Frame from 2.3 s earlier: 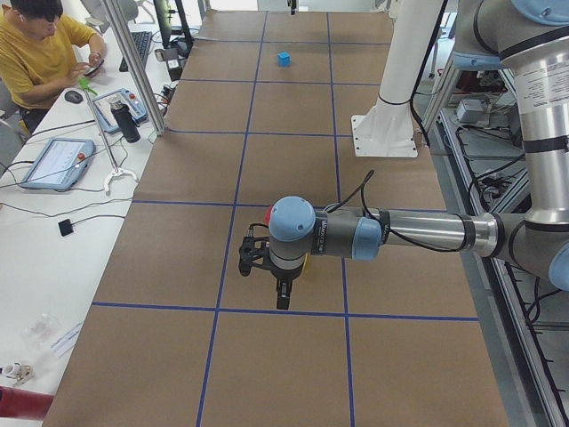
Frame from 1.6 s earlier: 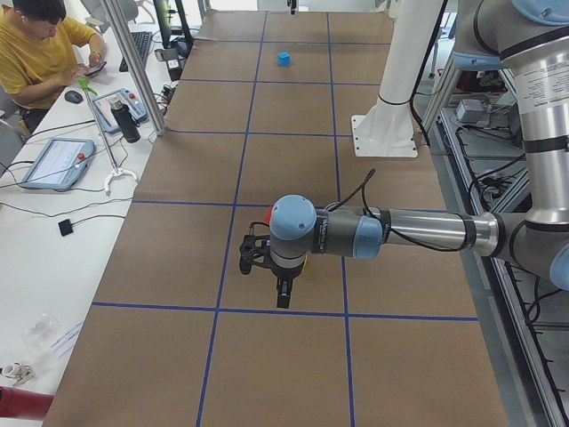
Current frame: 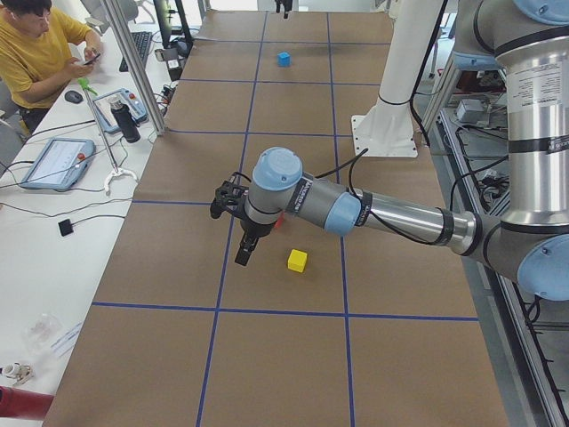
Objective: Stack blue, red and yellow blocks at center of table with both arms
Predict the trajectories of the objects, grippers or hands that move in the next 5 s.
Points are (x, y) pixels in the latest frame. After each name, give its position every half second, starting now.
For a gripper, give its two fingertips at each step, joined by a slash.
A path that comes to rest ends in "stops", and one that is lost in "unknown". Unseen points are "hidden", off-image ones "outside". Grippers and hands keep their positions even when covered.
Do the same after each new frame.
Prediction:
blue block: (284, 59) (284, 59) (284, 59) (284, 59) (278, 61) (272, 63) (266, 71) (262, 91) (263, 113) (272, 124) (276, 131)
robot's right gripper: (286, 20)/(279, 14) (291, 37)/(284, 31) (289, 53)/(283, 46) (287, 61)/(280, 54) (287, 64)/(282, 58) (280, 65)/(276, 61) (264, 72)/(261, 68) (258, 92)/(258, 87) (262, 119)/(263, 113) (273, 134)/(274, 128) (270, 133)/(271, 122)

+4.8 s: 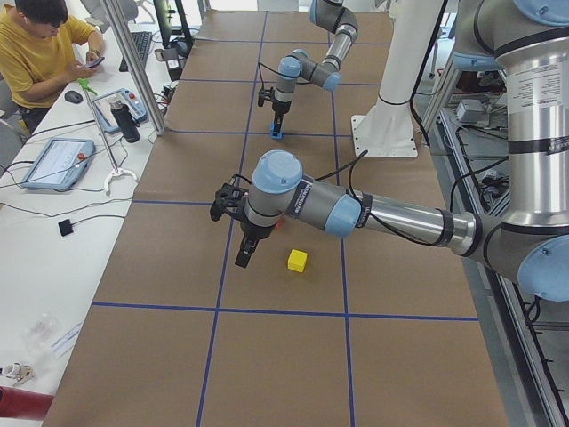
red block: (274, 216) (274, 216) (274, 216) (274, 216) (274, 216) (274, 216) (274, 215) (275, 196) (276, 175) (267, 132) (270, 126)
robot's left gripper: (241, 262)/(254, 233) (241, 261)/(254, 233) (236, 243)/(250, 216) (248, 216)/(255, 192) (263, 209)/(269, 190) (266, 221)/(272, 202) (266, 223)/(272, 205) (269, 217)/(273, 207) (268, 184)/(272, 173) (261, 140)/(261, 131) (265, 124)/(265, 116)
robot's right gripper: (274, 136)/(275, 128) (257, 120)/(259, 108) (237, 78)/(237, 67) (242, 43)/(238, 34) (258, 21)/(252, 14) (264, 16)/(258, 9) (264, 16)/(259, 9) (264, 16)/(259, 9) (265, 17)/(260, 9) (270, 16)/(266, 8) (278, 10)/(275, 2)

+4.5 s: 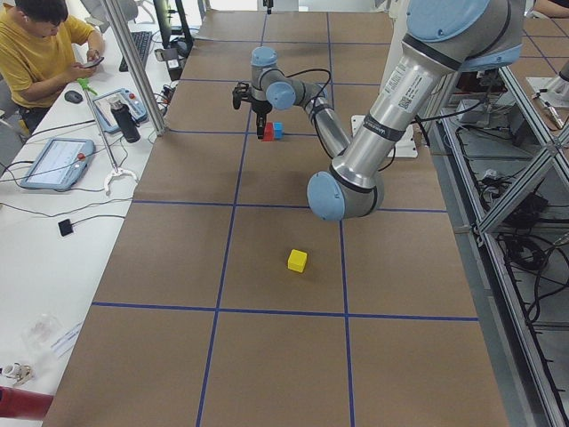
red block: (267, 132) (270, 126) (274, 120) (276, 117) (276, 119) stops
robot's left gripper: (261, 140)/(261, 130) (265, 124)/(265, 115) (272, 122)/(272, 114) (272, 125)/(272, 117) (271, 126)/(271, 118) (271, 126)/(271, 118) (271, 126)/(271, 118) (270, 128)/(271, 120) (271, 127)/(271, 119) stops
robot's right gripper: (270, 16)/(266, 8) (278, 10)/(275, 2) stops

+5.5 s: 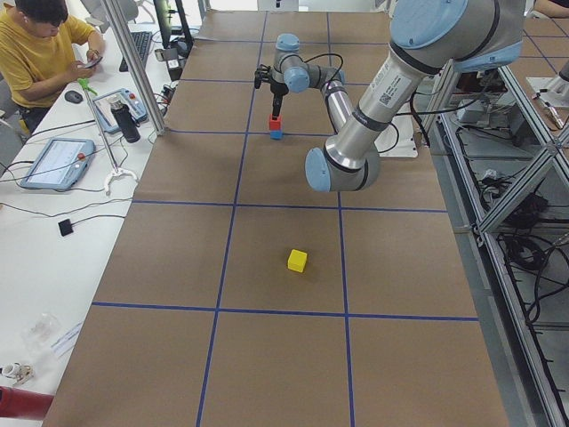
yellow block: (297, 261) (297, 261) (297, 261) (297, 261) (297, 261) (297, 261) (295, 255) (292, 246) (289, 237) (278, 202) (267, 155)
robot's left gripper: (274, 121)/(276, 107) (273, 142)/(280, 127) (271, 194)/(283, 178) (281, 254)/(292, 233) (284, 272)/(290, 248) (288, 269)/(294, 245) (293, 269)/(301, 247) (296, 270)/(303, 251) (296, 258)/(300, 246) (275, 212)/(279, 202) (269, 156)/(271, 147)

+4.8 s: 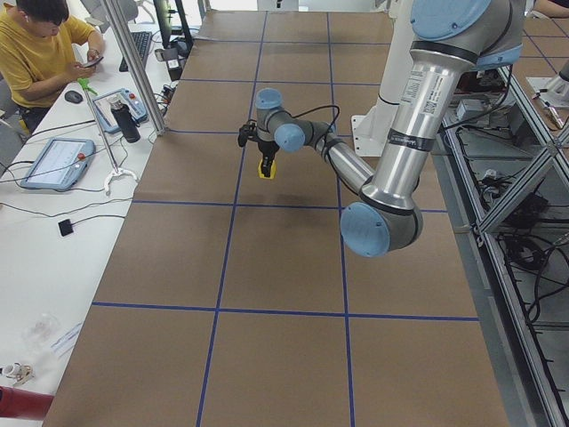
yellow block: (267, 169) (267, 135) (272, 110) (275, 109) stops
robot's left gripper: (268, 179)/(271, 170) (270, 132)/(271, 124) (274, 118)/(274, 110) (280, 116)/(280, 108) (279, 118)/(280, 110) (278, 119)/(278, 110) (277, 119)/(277, 111) (276, 116)/(276, 102) (273, 114)/(275, 99) (267, 141)/(275, 126) (252, 199)/(264, 180)

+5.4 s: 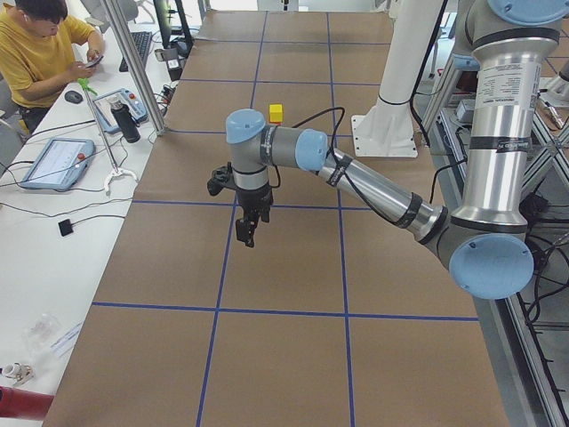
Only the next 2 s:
robot's left gripper: (251, 249)/(266, 226) (276, 296)/(287, 268) (285, 309)/(294, 277) (282, 311)/(291, 279) (277, 311)/(287, 280)

